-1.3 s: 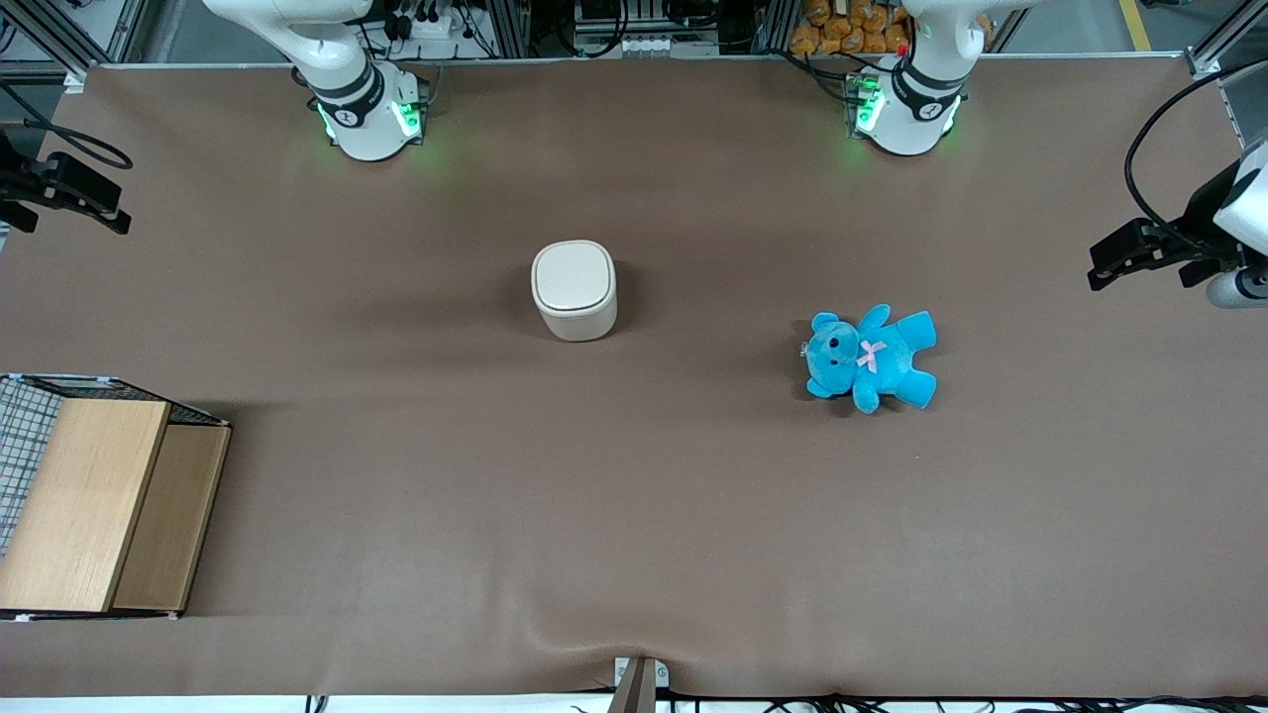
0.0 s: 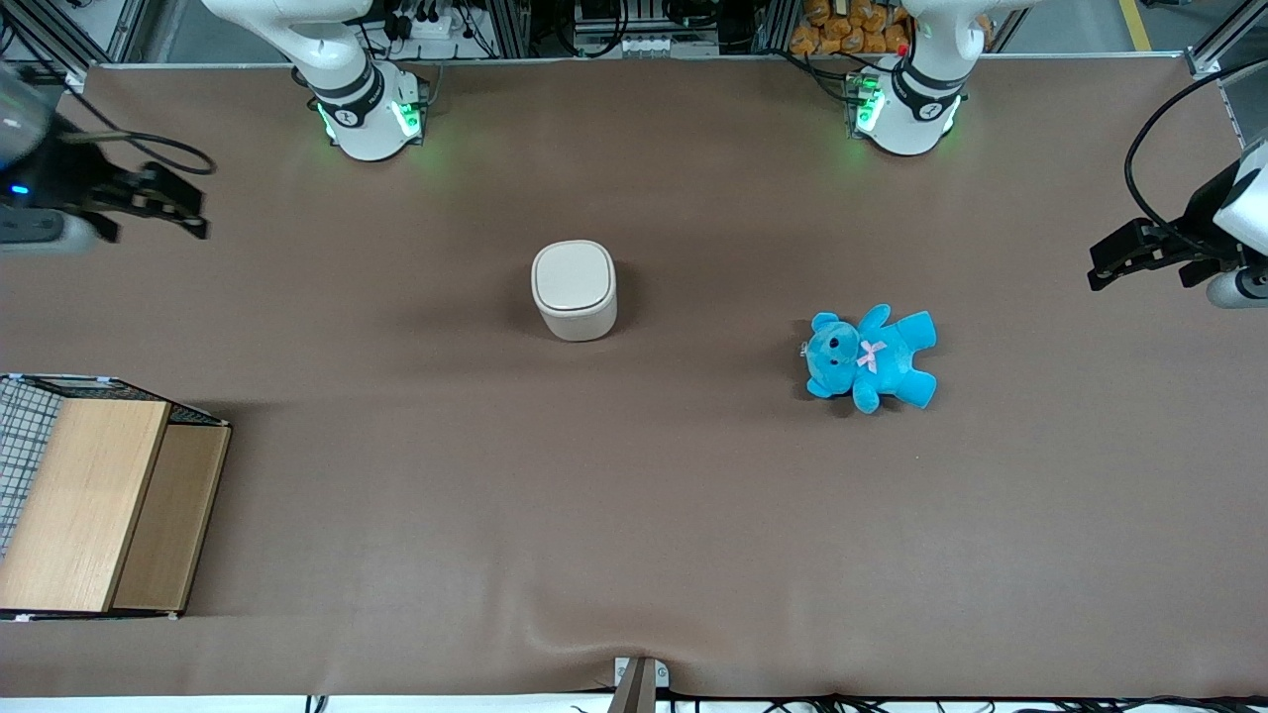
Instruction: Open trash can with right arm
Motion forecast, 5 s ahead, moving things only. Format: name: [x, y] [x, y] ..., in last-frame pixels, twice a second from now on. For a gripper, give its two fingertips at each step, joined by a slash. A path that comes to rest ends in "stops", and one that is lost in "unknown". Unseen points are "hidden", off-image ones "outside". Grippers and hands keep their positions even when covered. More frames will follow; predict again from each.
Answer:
gripper: [119, 235]/[201, 231] [259, 250]/[312, 243] [396, 237]/[397, 236] [489, 243]/[489, 243] [524, 263]/[524, 263] [538, 274]/[539, 274] [544, 274]/[545, 273] [547, 283]/[547, 283] [535, 272]/[536, 272] [502, 273]/[538, 268] [346, 305]/[416, 312]

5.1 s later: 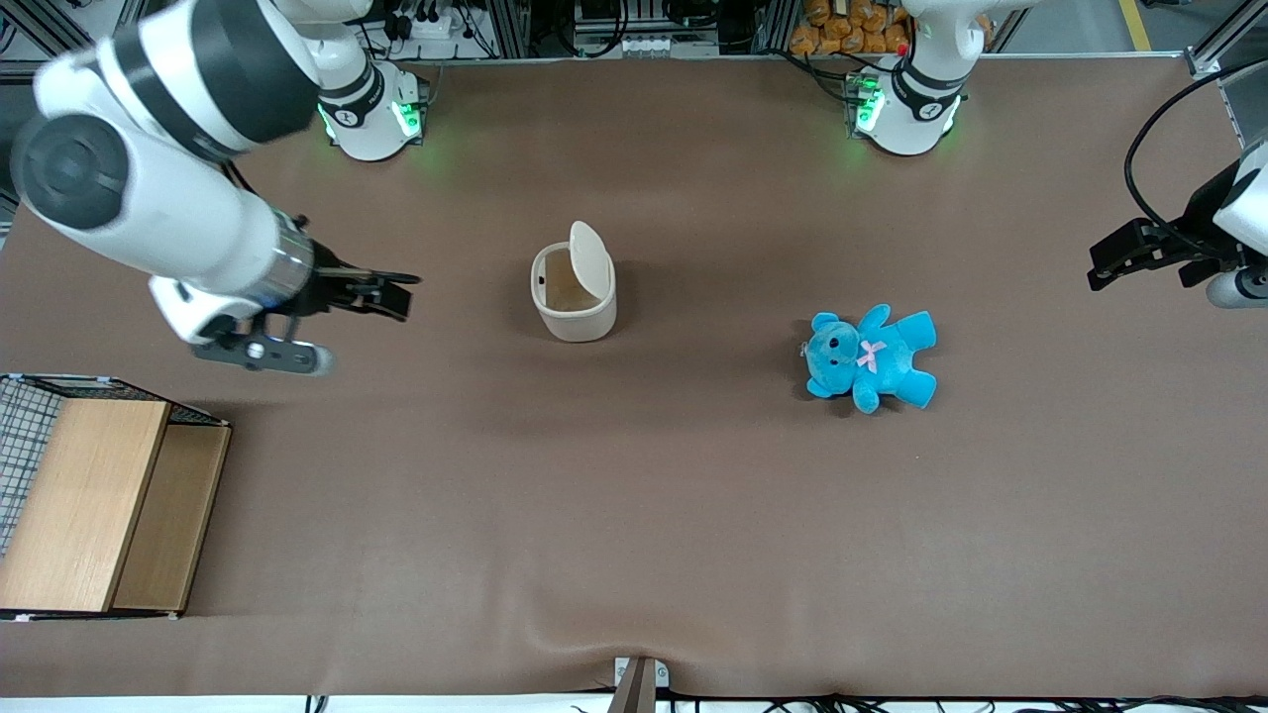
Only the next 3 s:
gripper: [333, 304]/[403, 312] [191, 268]/[267, 280] [67, 210]/[151, 217] [2, 193]/[87, 198] [4, 199]/[90, 205] [28, 224]/[110, 231] [21, 232]/[104, 239]

